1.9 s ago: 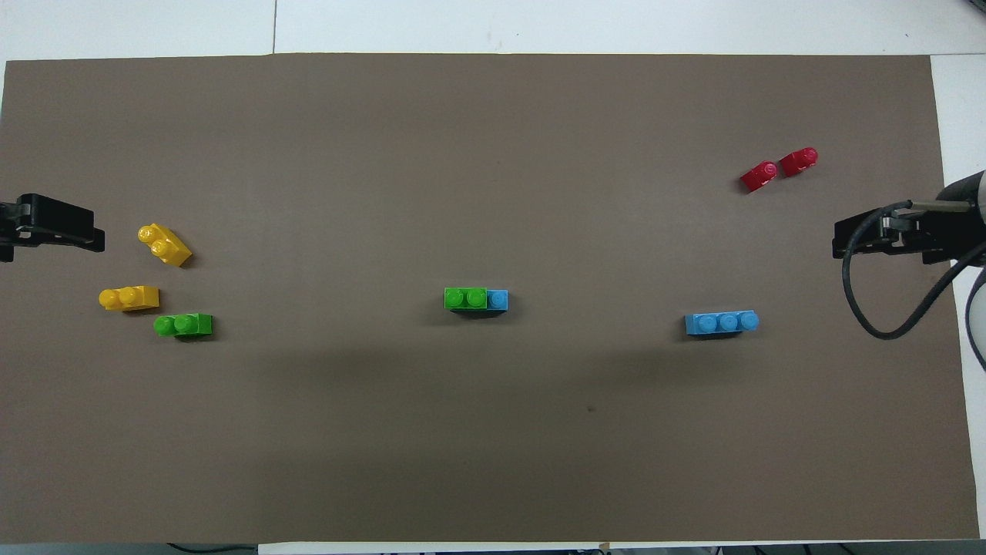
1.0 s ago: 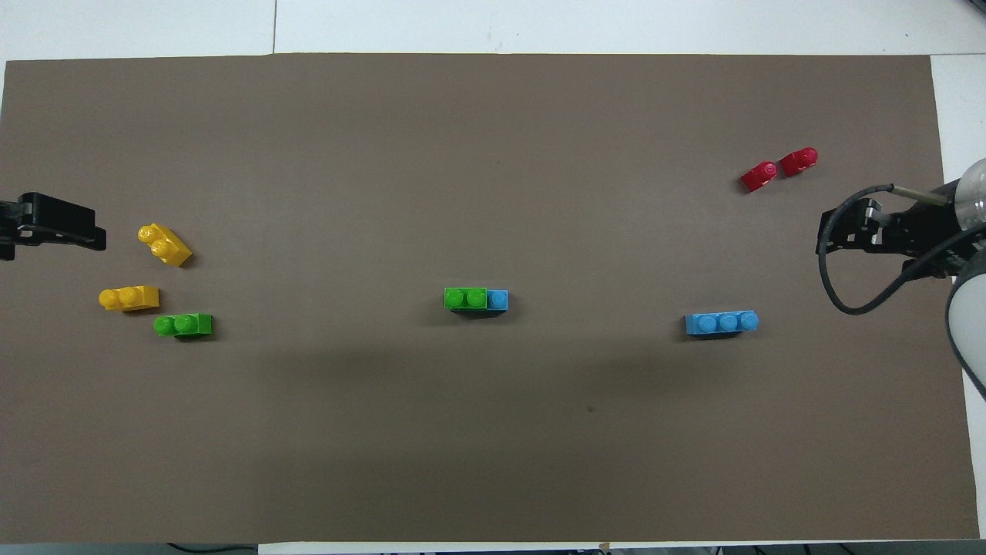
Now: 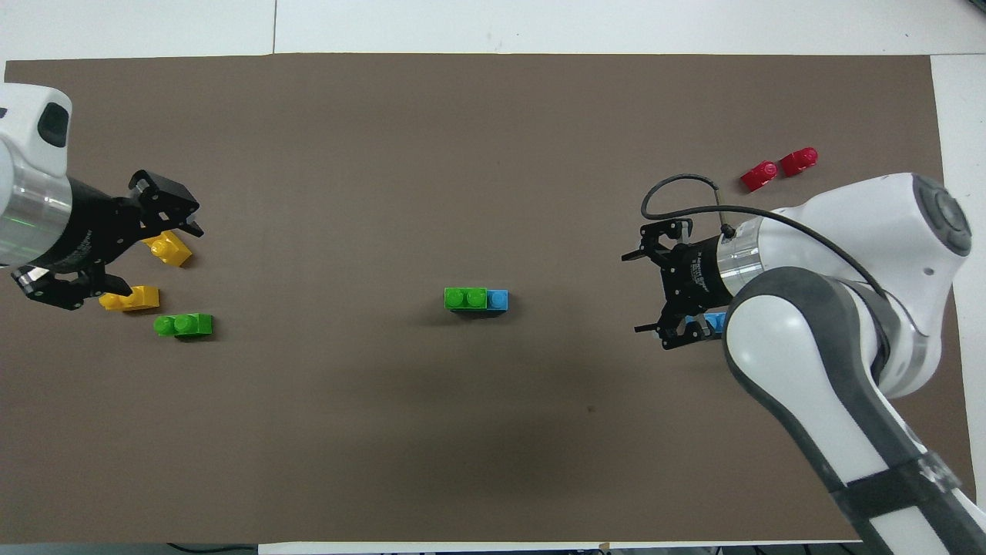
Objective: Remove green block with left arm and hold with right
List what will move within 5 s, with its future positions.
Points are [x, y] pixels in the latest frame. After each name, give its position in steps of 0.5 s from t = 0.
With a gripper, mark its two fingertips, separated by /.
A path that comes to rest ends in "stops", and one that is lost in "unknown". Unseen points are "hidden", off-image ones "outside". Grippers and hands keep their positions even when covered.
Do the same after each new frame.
robot's left gripper: [191, 229]/[125, 283] [253, 220]/[230, 295] [330, 247]/[331, 323] [407, 276]/[416, 346] [435, 272]/[446, 335] [443, 272]/[453, 332] [446, 270]/[457, 328] [447, 270]/[457, 325] [447, 269]/[458, 324] [447, 269]/[458, 324] [452, 283]/[458, 315]
robot's right gripper: [645, 323]/[632, 259] [576, 324]/[572, 263] [542, 321]/[545, 262] [528, 326]/[531, 269] [513, 329]/[517, 274] [504, 329]/[508, 275] [501, 330]/[505, 276] [495, 332]/[500, 279] [488, 327]/[489, 287] [486, 318]/[486, 298] [487, 315]/[487, 295]

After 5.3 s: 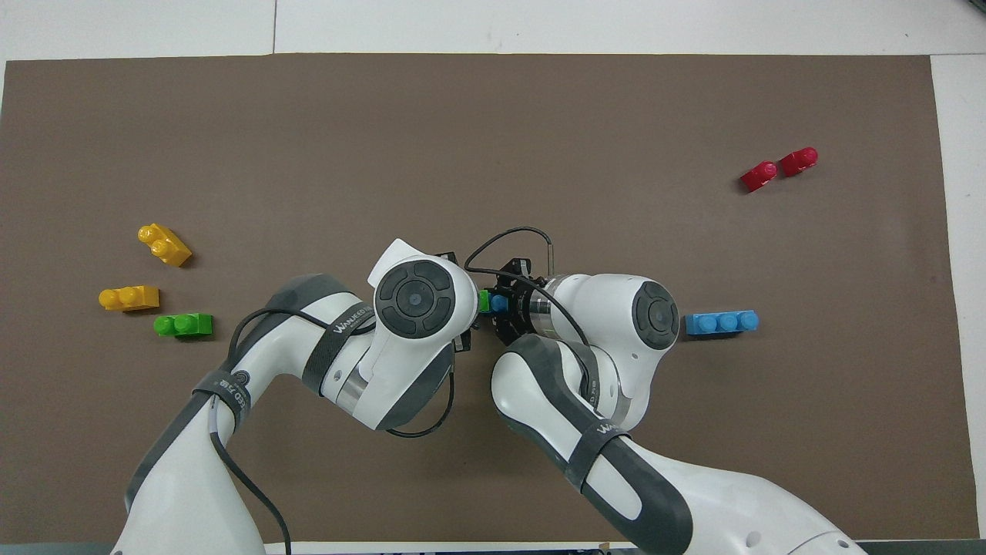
green block: [468, 301] [467, 298] [444, 273] [405, 267] [369, 270] [296, 265] [231, 256] [220, 251] [232, 258] [246, 264] [246, 264]
long blue block: [478, 304] [476, 302] [479, 303] [534, 280] [640, 243] [680, 248] [702, 254] [703, 256] [701, 256] stops
robot's left gripper: [456, 290]/[459, 311] [454, 288]/[458, 310] [429, 263]/[434, 286] [397, 255]/[400, 279] [353, 252]/[343, 275] [279, 240]/[261, 258] [228, 240]/[210, 256] [216, 228]/[202, 246] [229, 240]/[217, 257] [245, 245]/[233, 262] [245, 246]/[231, 261]
robot's right gripper: [489, 311]/[489, 291] [488, 309]/[488, 289] [486, 313]/[487, 293] [534, 283]/[531, 262] [654, 254]/[650, 232] [684, 259]/[682, 239] [712, 265]/[710, 245] [710, 266]/[708, 246] [706, 265]/[704, 245] [705, 266]/[703, 246] [704, 276]/[697, 234]

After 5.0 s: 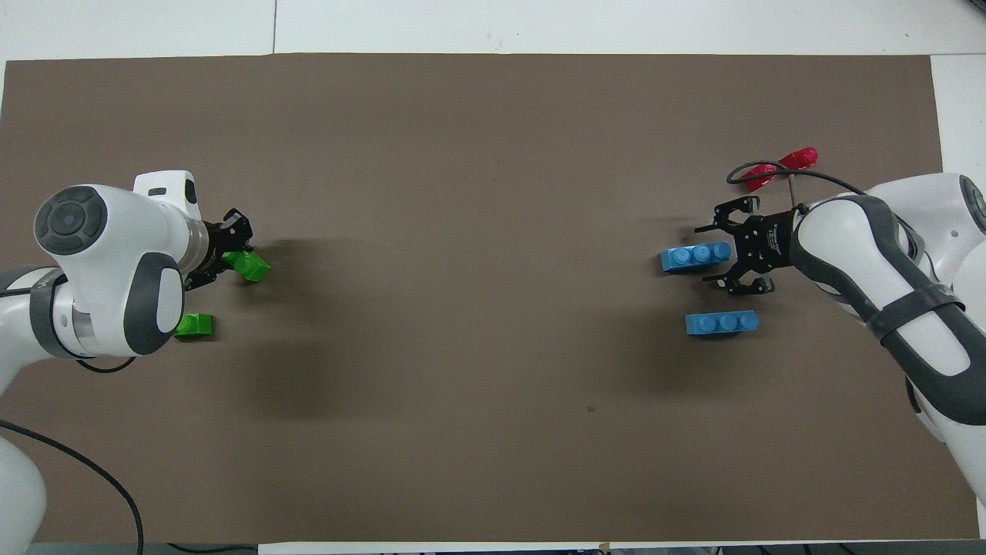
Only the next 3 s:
robot's left gripper: [245, 246]/[231, 261] [243, 228]/[209, 266] [217, 196]/[175, 241] [187, 190]/[130, 228] [135, 206]/[58, 228] [101, 223]/[14, 234] [92, 229]/[3, 235]
robot's right gripper: [704, 276]/[697, 233] [711, 272]/[702, 222] [719, 267]/[710, 215] [745, 263]/[732, 201] [804, 259]/[772, 199] [865, 268]/[804, 227] [928, 251]/[850, 228]

